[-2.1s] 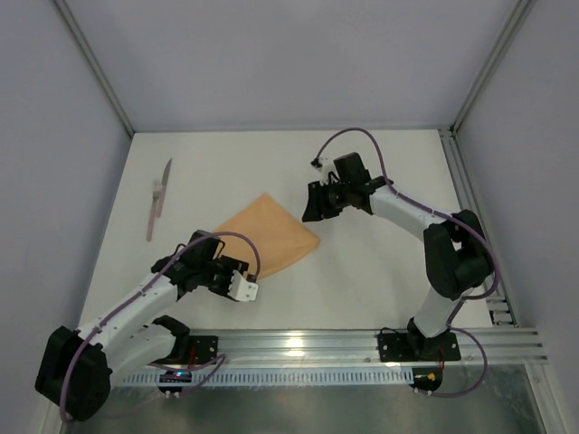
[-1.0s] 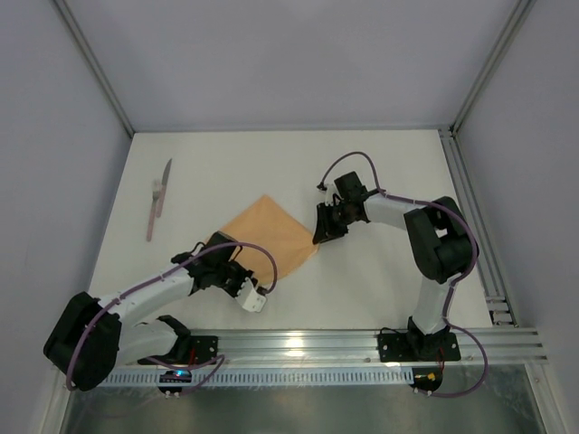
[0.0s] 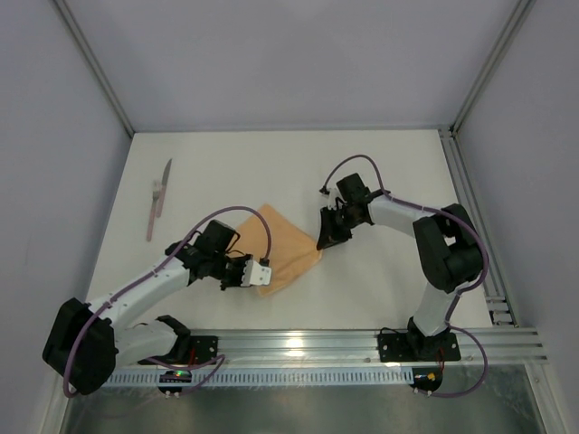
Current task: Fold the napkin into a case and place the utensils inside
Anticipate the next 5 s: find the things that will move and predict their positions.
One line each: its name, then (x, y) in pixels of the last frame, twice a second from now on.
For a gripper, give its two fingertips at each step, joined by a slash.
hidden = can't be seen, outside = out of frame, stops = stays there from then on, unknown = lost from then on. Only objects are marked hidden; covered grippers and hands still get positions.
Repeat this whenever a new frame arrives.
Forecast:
orange cloth napkin: (268, 250) (270, 256) (271, 262) (272, 266) (272, 266) (271, 265) (269, 264) (269, 263) (272, 259) stops
robot's left gripper: (253, 283)/(253, 284) (250, 296)/(248, 304) (248, 278)/(248, 293) (210, 244)/(221, 253) (206, 251)/(219, 257) (217, 253)/(218, 253) (222, 241)/(222, 241) (222, 243)/(222, 243) (219, 247)/(221, 248) (211, 240)/(221, 245) (211, 240)/(220, 245)
robot's right gripper: (318, 248)/(319, 248) (316, 255)/(317, 255) (322, 262)/(324, 262) (315, 261)/(329, 259) (284, 222)/(297, 220) (281, 223)/(287, 222) (292, 231)/(293, 231) (284, 217)/(292, 216) (308, 218)/(318, 215) (322, 205)/(345, 198) (335, 224)/(353, 221)

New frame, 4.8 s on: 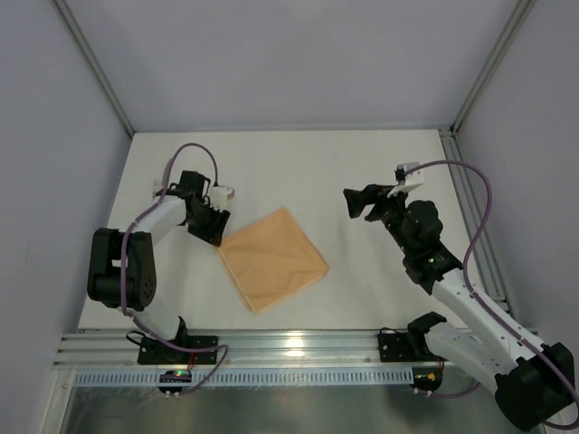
orange cloth napkin: (271, 259) (271, 259) (270, 260) (269, 257) (265, 250) (267, 248) stops
robot's left gripper: (209, 239)/(220, 244) (214, 243)/(218, 244) (216, 250)/(216, 250) (214, 270)/(218, 272) (206, 274)/(211, 283) (217, 270)/(209, 295) (225, 266)/(217, 279) (225, 273)/(225, 273) (228, 268)/(228, 268) stops
robot's right gripper: (345, 190)/(369, 186) (336, 269)/(354, 269) (320, 265)/(330, 265) (316, 238)/(316, 238) (299, 215)/(306, 212) (299, 211)/(312, 207) (312, 230)/(325, 225) (313, 234)/(325, 229) (299, 291)/(306, 269) (274, 295)/(279, 272) (257, 286)/(266, 264)

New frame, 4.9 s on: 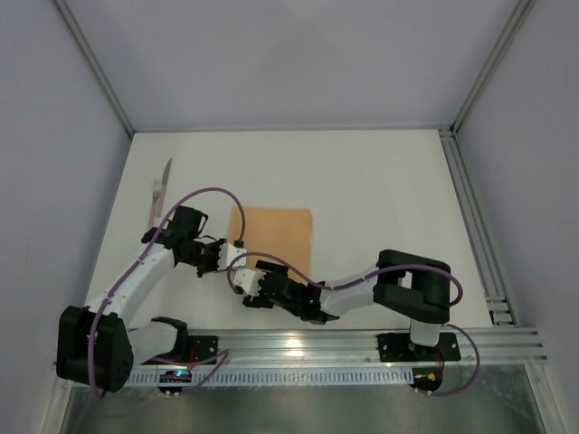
orange cloth napkin: (271, 246) (270, 245) (269, 244) (272, 262) (279, 281) (282, 279) (283, 278) (285, 277) (285, 276) stops
robot's left gripper: (229, 269)/(229, 269) (229, 271)/(229, 271) (229, 273)/(229, 273) (227, 286)/(227, 286) (228, 293)/(228, 293) (237, 277)/(237, 277) (239, 264)/(240, 266) (238, 251)/(241, 260) (243, 259)/(247, 282) (248, 268)/(248, 268) (247, 268)/(247, 268)
robot's right gripper: (256, 288)/(263, 266) (273, 286)/(284, 267) (290, 279)/(292, 276) (293, 297)/(293, 297) (296, 312)/(296, 312) (302, 299)/(302, 299) (306, 295)/(306, 295) (307, 295)/(307, 295) (306, 294)/(306, 294) (307, 291)/(307, 291) (311, 278)/(317, 274)

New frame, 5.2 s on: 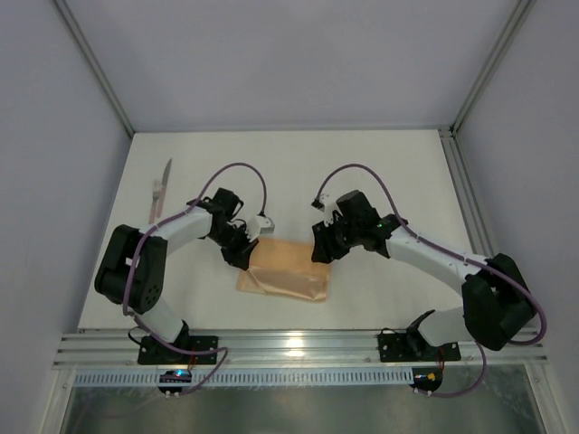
robot's left gripper: (247, 268)/(247, 268) (247, 268)/(247, 268) (242, 267)/(245, 273) (249, 246)/(254, 255) (246, 279)/(248, 283) (246, 281)/(248, 285) (246, 282)/(248, 289) (249, 284)/(251, 291) (249, 287)/(250, 292) (251, 285)/(252, 291) (253, 272)/(258, 284)
robot's right gripper: (313, 260)/(319, 255) (309, 291)/(309, 291) (310, 287)/(310, 287) (312, 287)/(312, 287) (312, 287)/(312, 287) (293, 279)/(293, 279) (298, 293)/(298, 293) (299, 287)/(299, 287) (276, 292)/(276, 292) (280, 290)/(280, 290) (285, 294)/(285, 294)

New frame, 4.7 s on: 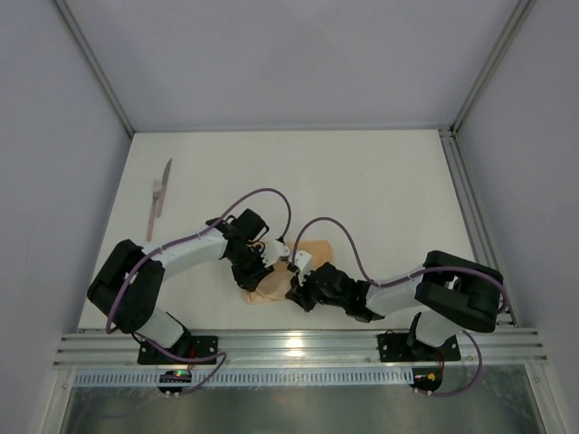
robot's left gripper: (252, 285)/(254, 290) (251, 259)/(256, 274) (242, 275)/(244, 281) (248, 275)/(248, 275) (250, 270)/(250, 270) (250, 270)/(250, 270) (250, 271)/(250, 271) (246, 257)/(249, 260) (254, 273)/(256, 277) (253, 265)/(254, 266) (246, 271)/(246, 274)
robot's right gripper: (286, 294)/(286, 294) (285, 294)/(285, 294) (284, 294)/(284, 294) (286, 295)/(286, 295) (270, 284)/(270, 284) (260, 291)/(260, 291) (260, 287)/(260, 287) stops

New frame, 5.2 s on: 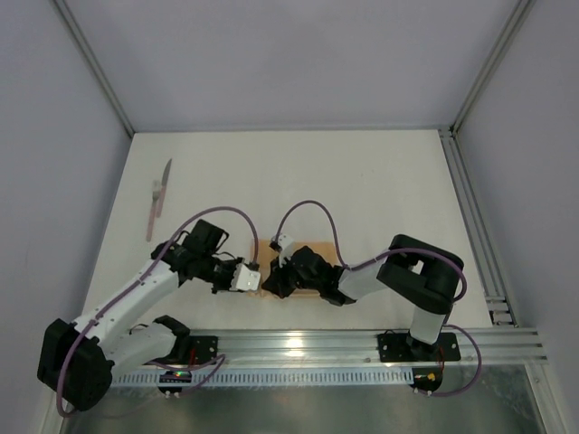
robot's left gripper: (249, 286)/(248, 290) (258, 282)/(256, 286) (253, 285)/(252, 286) (256, 282)/(255, 283) (257, 281)/(256, 282) stops
robot's right gripper: (262, 286)/(262, 286) (260, 287)/(260, 287) (259, 285)/(259, 285) (268, 284)/(268, 284) (299, 294)/(299, 294) (326, 295)/(326, 295) (318, 269)/(330, 267) (284, 230)/(297, 222) (286, 254)/(293, 249) (290, 254)/(292, 252) (287, 261)/(288, 260)

